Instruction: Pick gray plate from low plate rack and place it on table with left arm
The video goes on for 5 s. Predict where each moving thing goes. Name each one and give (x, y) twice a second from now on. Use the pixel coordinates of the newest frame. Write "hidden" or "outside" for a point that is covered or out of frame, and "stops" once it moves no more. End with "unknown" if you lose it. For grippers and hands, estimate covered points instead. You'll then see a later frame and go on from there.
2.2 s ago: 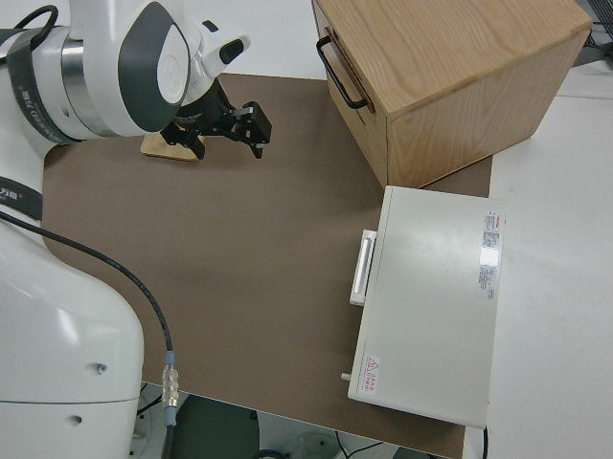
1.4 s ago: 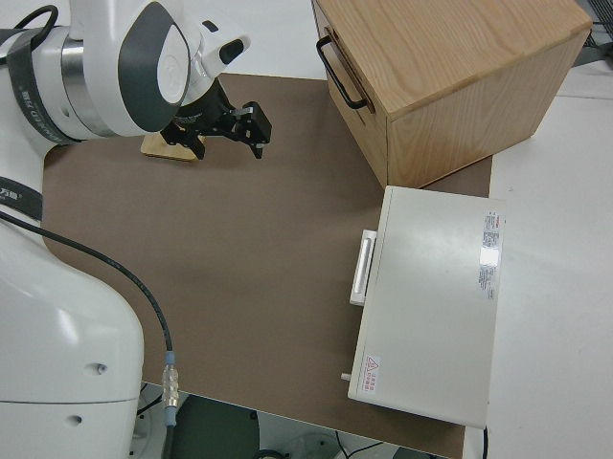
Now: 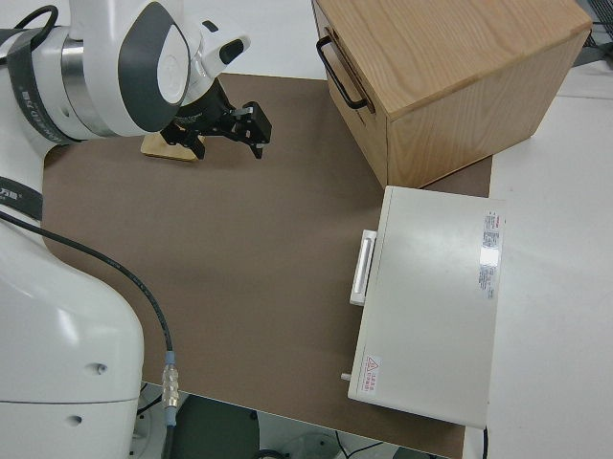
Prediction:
gray plate: hidden hidden hidden (27, 235) (31, 236) (35, 237) (39, 240) stops

